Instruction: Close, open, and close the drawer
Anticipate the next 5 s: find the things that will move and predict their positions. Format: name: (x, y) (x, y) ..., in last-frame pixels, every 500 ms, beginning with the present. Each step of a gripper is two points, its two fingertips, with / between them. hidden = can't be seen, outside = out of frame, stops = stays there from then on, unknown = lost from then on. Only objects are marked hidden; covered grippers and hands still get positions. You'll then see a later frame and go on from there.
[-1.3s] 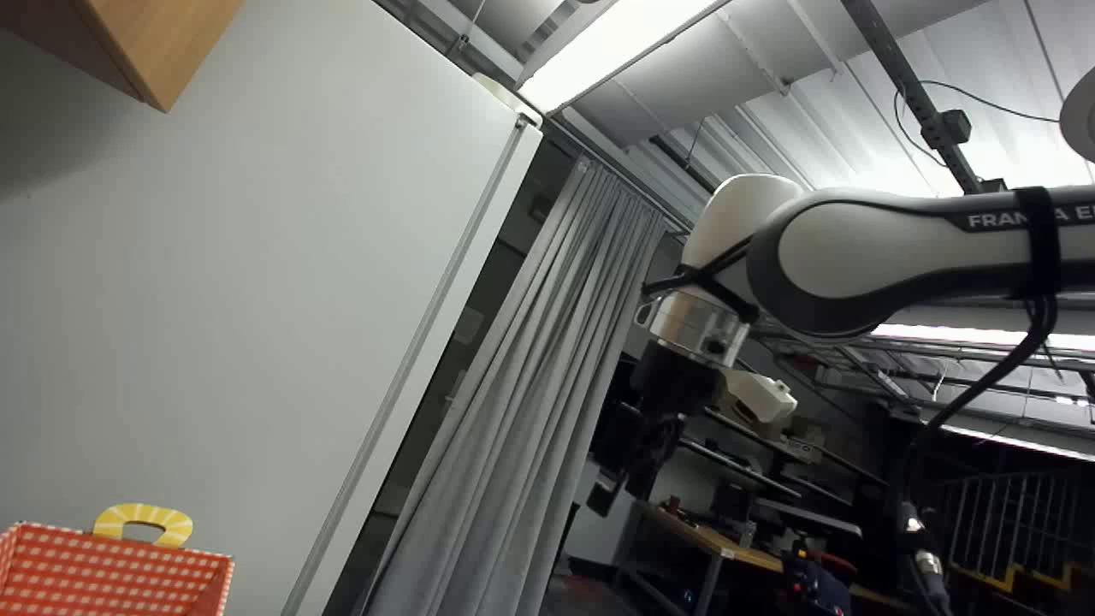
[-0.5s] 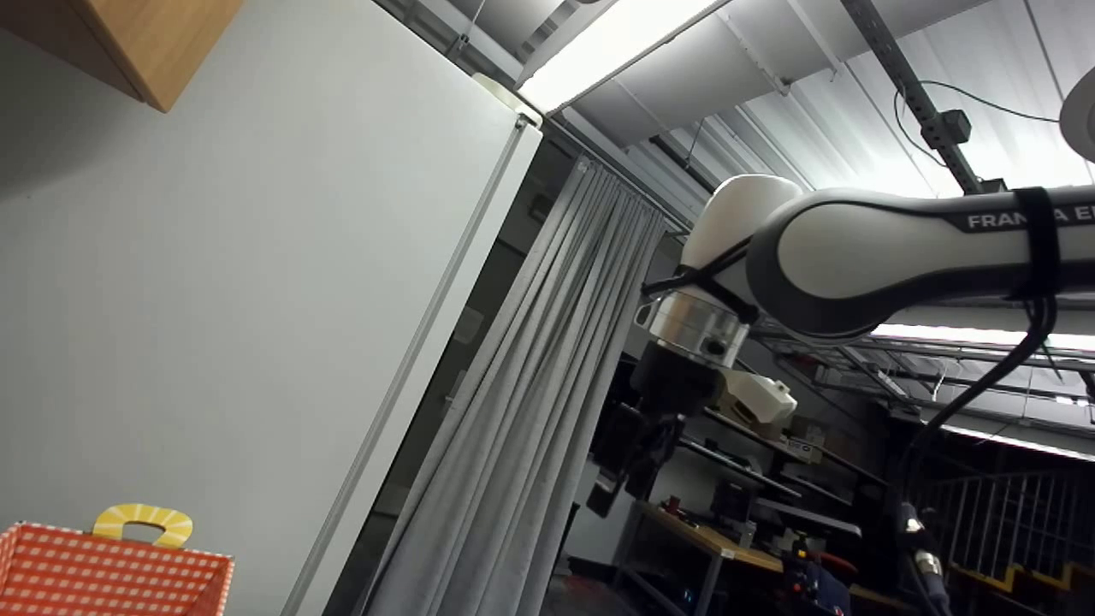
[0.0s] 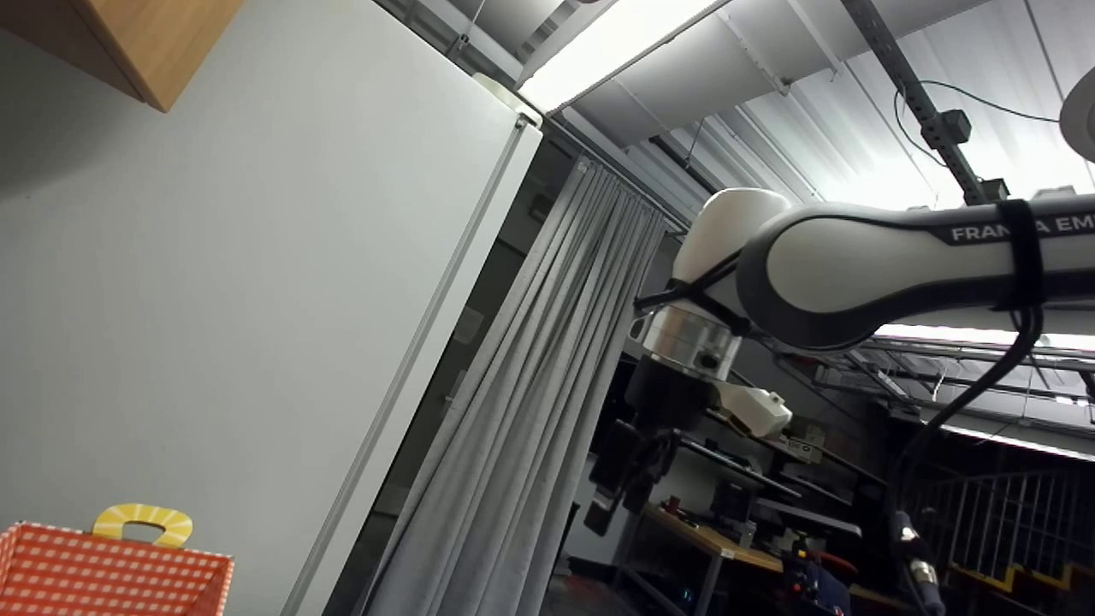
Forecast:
gripper: (631, 508)/(596, 526) (636, 588)/(598, 614) outside outside outside outside outside outside outside outside outside

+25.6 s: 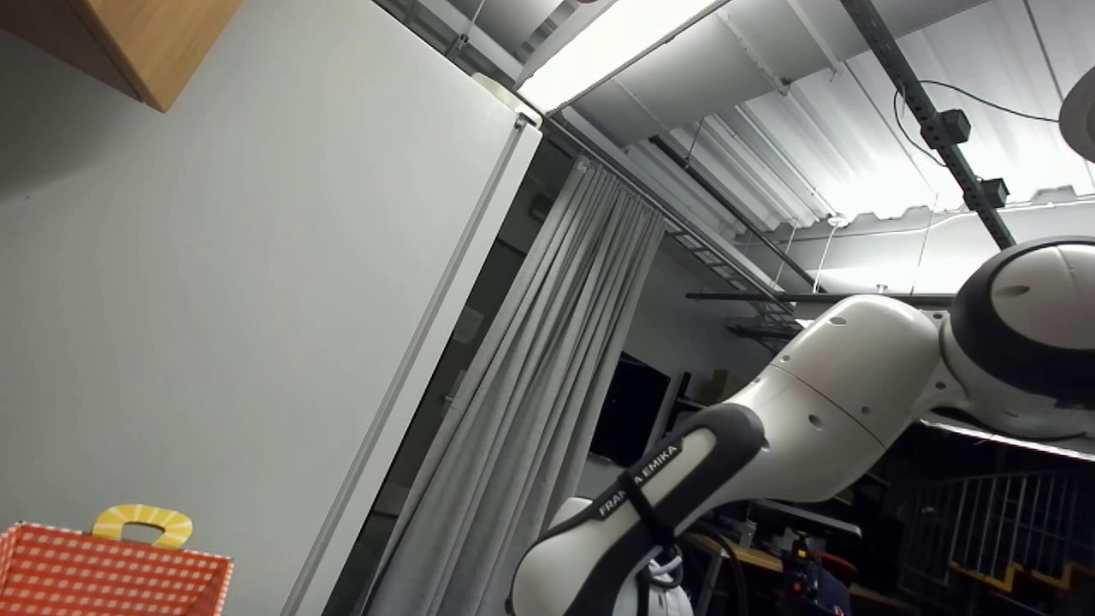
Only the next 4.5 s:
gripper: outside outside outside outside outside outside outside outside outside/(485, 601) (554, 605)/(531, 570)

